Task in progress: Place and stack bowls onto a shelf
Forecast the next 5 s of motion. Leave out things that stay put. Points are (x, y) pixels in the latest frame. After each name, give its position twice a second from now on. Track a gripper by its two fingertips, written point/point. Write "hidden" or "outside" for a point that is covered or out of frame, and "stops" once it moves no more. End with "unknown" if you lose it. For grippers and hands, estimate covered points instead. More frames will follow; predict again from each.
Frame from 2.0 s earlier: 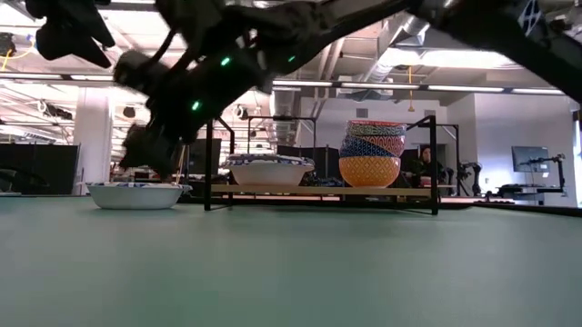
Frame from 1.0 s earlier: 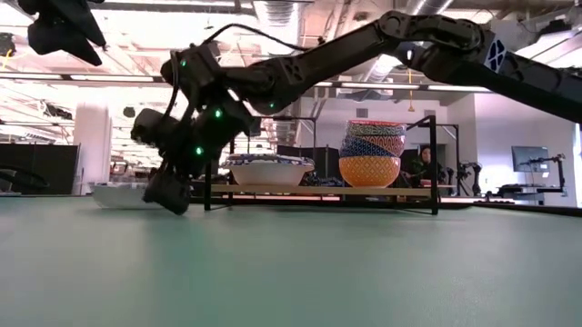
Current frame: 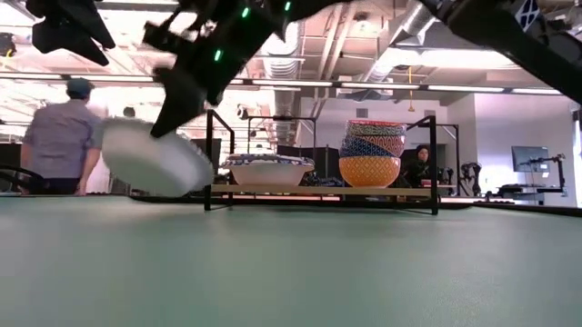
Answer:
white bowl with blue patterned rim: (156, 157) (182, 134) (204, 138) (266, 134) (263, 75) (271, 125) (277, 159) (282, 168) stops
stack of white blue-rimmed bowls: (268, 171) (268, 171) (268, 171) (268, 171) (275, 173) stops
robot's left gripper: (109, 62)/(114, 48) (121, 56)/(127, 43) (125, 54)/(132, 41) (126, 54)/(134, 42) (132, 57)/(139, 43) stops
robot's right gripper: (154, 135)/(154, 135) (199, 103)/(199, 103) (224, 100)/(224, 100) (275, 92)/(275, 92) (276, 45)/(276, 46) (271, 97)/(271, 97) (276, 155)/(277, 152) (269, 115)/(275, 113) (271, 150)/(274, 151) (267, 177)/(269, 177) (249, 124)/(251, 126)

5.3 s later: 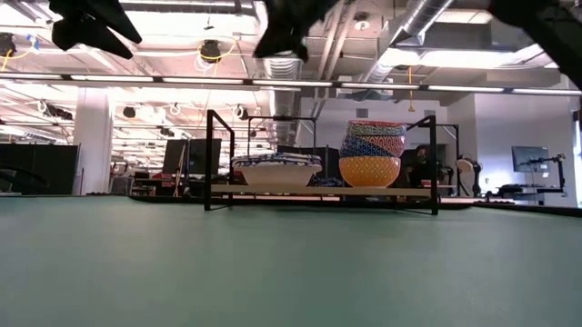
robot's left gripper: (135, 55)/(141, 41) (155, 40)/(161, 27) outside outside (184, 80)/(184, 80) (173, 63)/(173, 63) (151, 36)/(151, 36) (153, 46)/(153, 46) (143, 45)/(143, 45) (148, 68)/(148, 68) (140, 67)/(140, 67)
robot's right gripper: (253, 58)/(255, 61) outside outside outside (443, 25)/(442, 28) (462, 6)/(462, 6) (486, 7)/(486, 8) (479, 43)/(478, 43) (479, 65)/(479, 65) (477, 66)/(476, 67) (494, 58)/(492, 59)

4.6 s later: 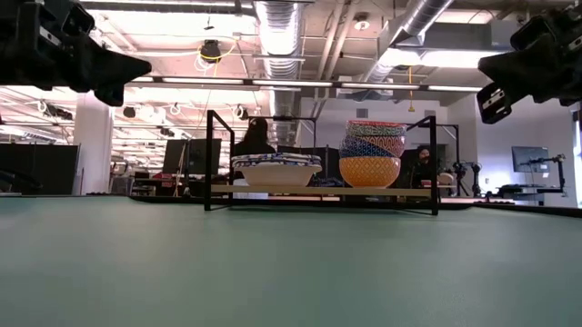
robot's left gripper: (147, 68)/(147, 68) (137, 62)/(137, 62) (139, 65)/(139, 65) (139, 78)/(139, 78) (134, 80)/(134, 80) stops
robot's right gripper: (479, 64)/(478, 65) (496, 57)/(495, 58) (496, 58)/(495, 59) (485, 64)/(482, 66) stops

